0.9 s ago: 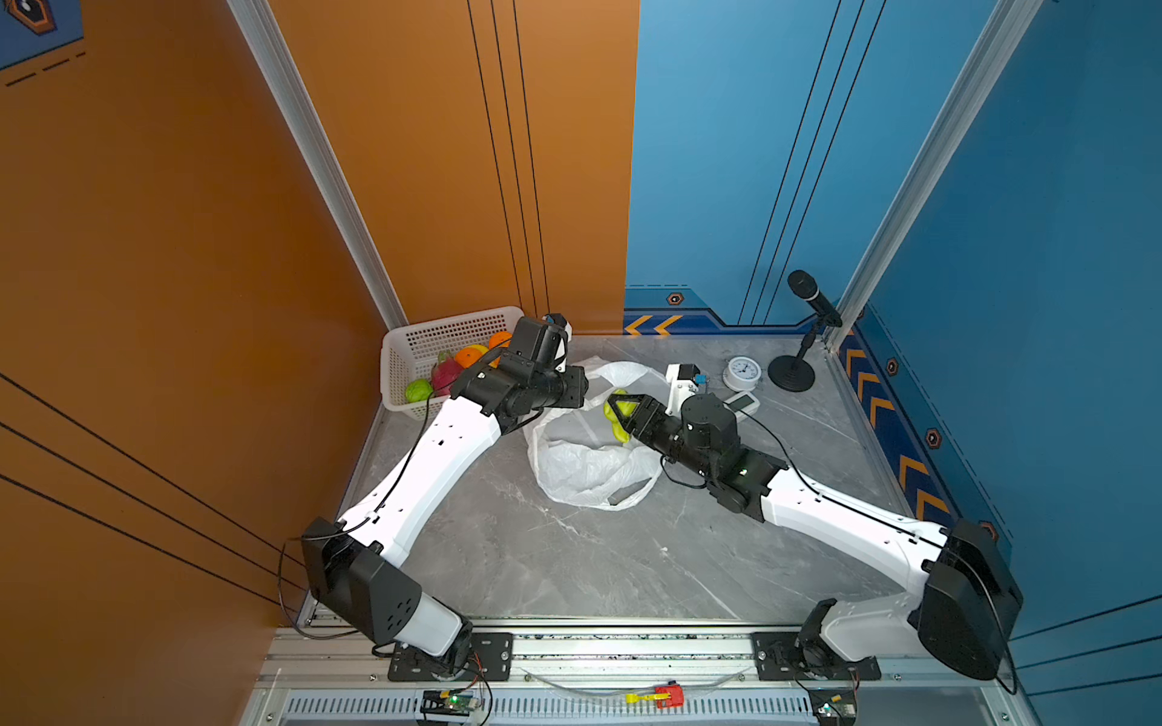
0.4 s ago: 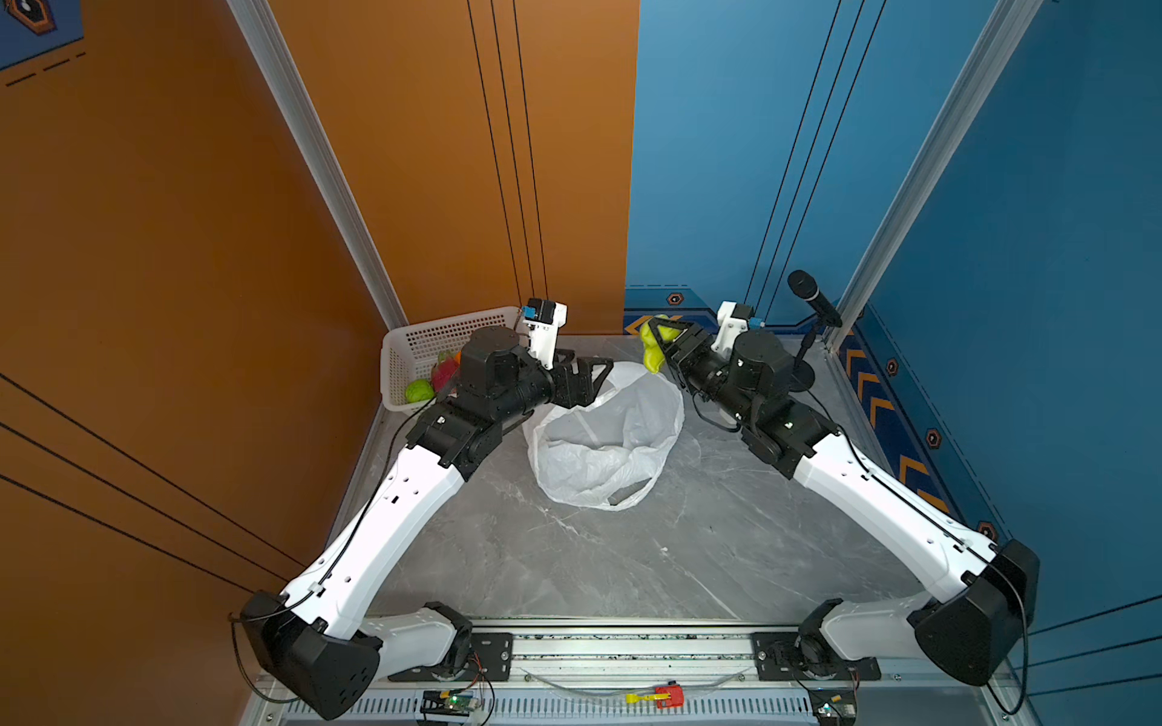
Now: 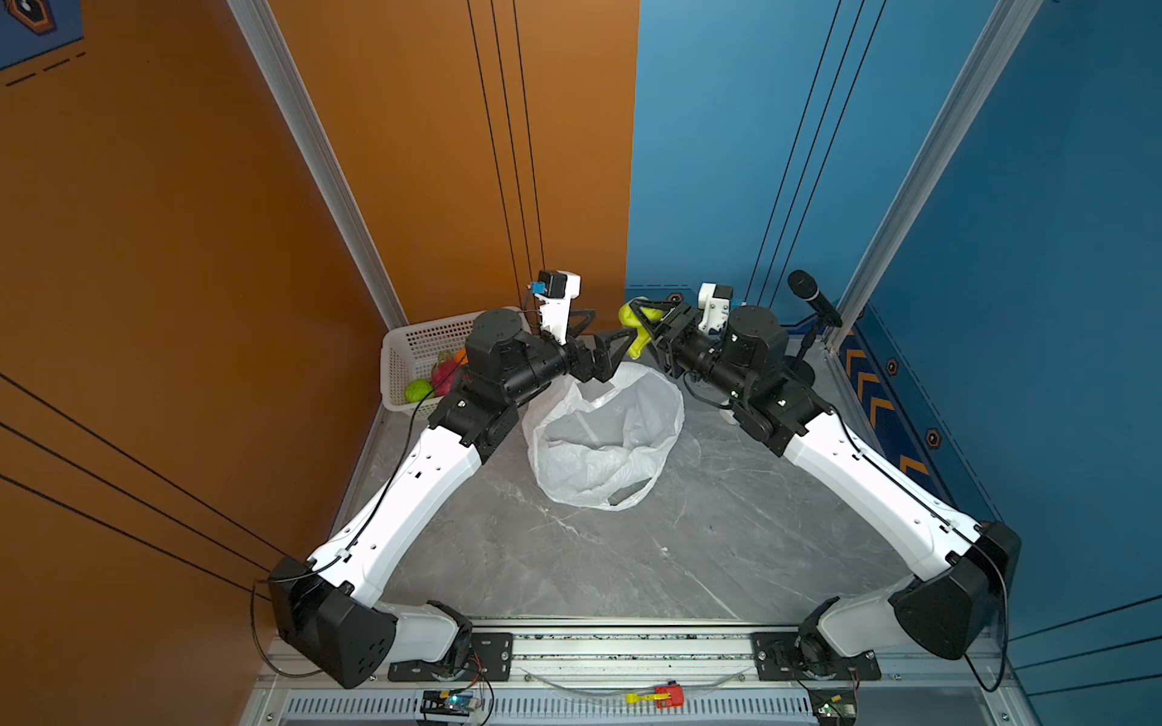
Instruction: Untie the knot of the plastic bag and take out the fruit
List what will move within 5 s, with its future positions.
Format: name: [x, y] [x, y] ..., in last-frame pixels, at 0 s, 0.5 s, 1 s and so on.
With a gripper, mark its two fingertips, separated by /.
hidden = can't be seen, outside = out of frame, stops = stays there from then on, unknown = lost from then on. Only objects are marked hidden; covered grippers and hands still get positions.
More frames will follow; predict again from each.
yellow-green fruit: [637, 323] [622, 322] [589, 300] [554, 280] [508, 283] hidden hidden hidden hidden hidden hidden
robot's left gripper: [597, 314]/[635, 333] [617, 316]/[652, 336] [622, 308]/[647, 320] [547, 284]/[572, 282] [499, 296]/[520, 285] [459, 310]/[475, 297] [450, 324]/[464, 310] [422, 349]/[434, 332] [422, 374]/[440, 345] [428, 355]/[453, 328] [461, 335]/[498, 319]
robot's right gripper: [632, 306]/[637, 326] [620, 307]/[624, 329] [624, 299]/[628, 329] [650, 292]/[663, 323] [623, 297]/[652, 308] [637, 292]/[664, 305] [647, 278]/[672, 293] [639, 270]/[663, 286] [627, 267]/[652, 283] [613, 279]/[640, 294] [626, 294]/[659, 309]

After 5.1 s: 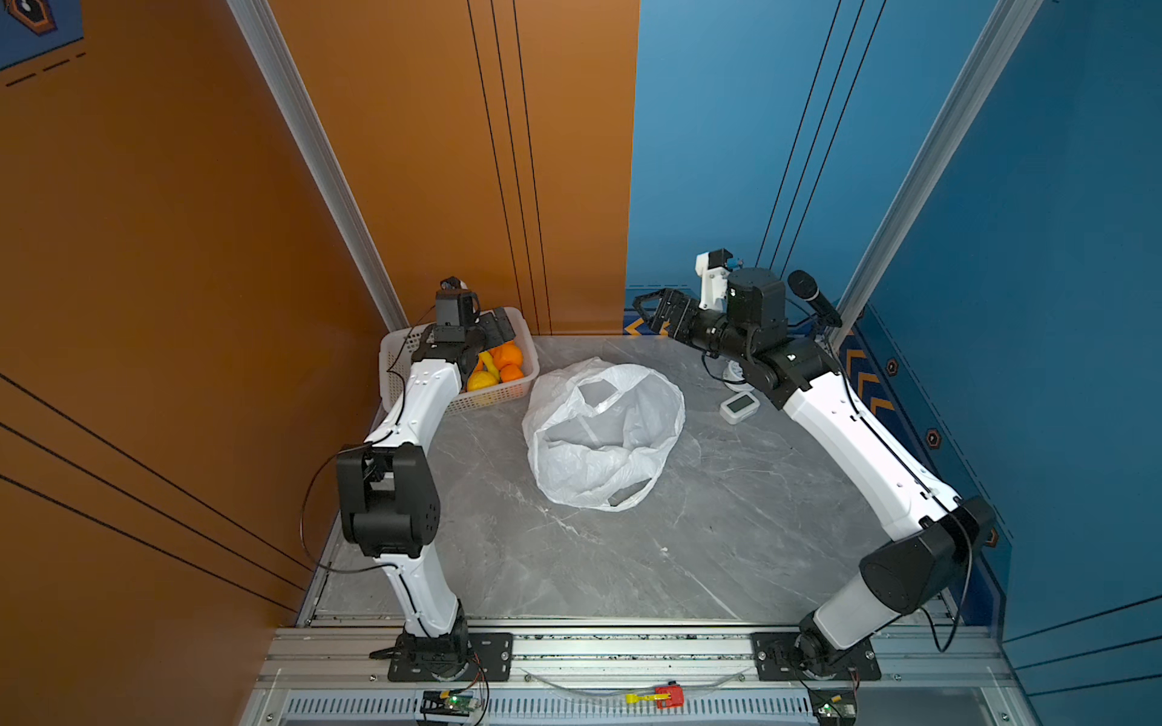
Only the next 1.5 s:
robot's left gripper: [469, 333]/[507, 319] [479, 387]/[525, 386] [430, 460]/[476, 451] [462, 445]/[502, 444]
robot's right gripper: [637, 302]/[671, 317] [722, 385]/[767, 398] [767, 474]/[816, 481] [753, 441]/[797, 446]

